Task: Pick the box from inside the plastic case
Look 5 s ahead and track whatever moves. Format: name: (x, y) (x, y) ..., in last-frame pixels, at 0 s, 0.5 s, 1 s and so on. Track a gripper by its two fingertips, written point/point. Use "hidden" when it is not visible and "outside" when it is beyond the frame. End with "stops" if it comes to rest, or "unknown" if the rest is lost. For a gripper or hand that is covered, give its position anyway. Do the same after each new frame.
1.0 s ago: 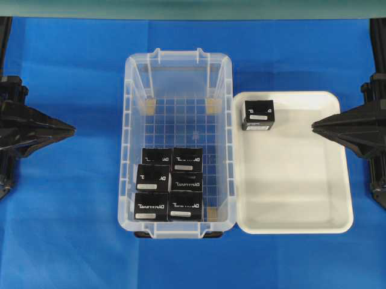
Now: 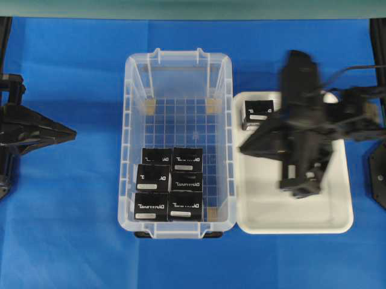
black Dynamixel box: (153, 178) (153, 178) (153, 178) (153, 178) (153, 178) (153, 177) (155, 162) (187, 130) (270, 94) (316, 106) (305, 115)
robot's left gripper: (63, 127)/(63, 128) (61, 129)/(61, 129) (58, 127)/(58, 127) (55, 133)/(55, 133) (55, 133)/(55, 133) (56, 134)/(56, 134) (55, 133)/(55, 134) (54, 133)/(54, 133) (54, 133)/(54, 133) (52, 132)/(52, 132) (51, 132)/(51, 132)
robot's right gripper: (240, 154)/(240, 153) (193, 164)/(193, 161) (161, 177)/(160, 150) (146, 190)/(145, 147) (150, 200)/(148, 158) (148, 196)/(146, 156) (148, 185)/(147, 159) (173, 133)/(173, 103) (268, 107)/(269, 77) (321, 120)/(320, 92) (304, 129)/(304, 105)

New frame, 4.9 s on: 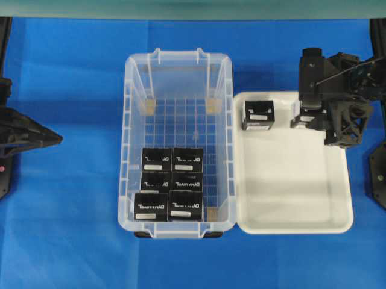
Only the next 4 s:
black Dynamixel box: (308, 114) (296, 115) (288, 115) stops
robot's left gripper: (51, 132)/(51, 132) (51, 132)/(51, 132) (50, 131)/(50, 131) (50, 131)/(50, 132) (51, 129)/(51, 129) (50, 129)/(50, 129) (51, 127)/(51, 128) (47, 120)/(47, 120) (46, 119)/(46, 119)
robot's right gripper: (307, 127)/(307, 103) (289, 132)/(289, 109) (282, 126)/(282, 103) (285, 127)/(284, 105) (275, 126)/(276, 90) (281, 96)/(289, 51) (357, 94)/(369, 39) (359, 122)/(363, 69) (366, 136)/(368, 85)

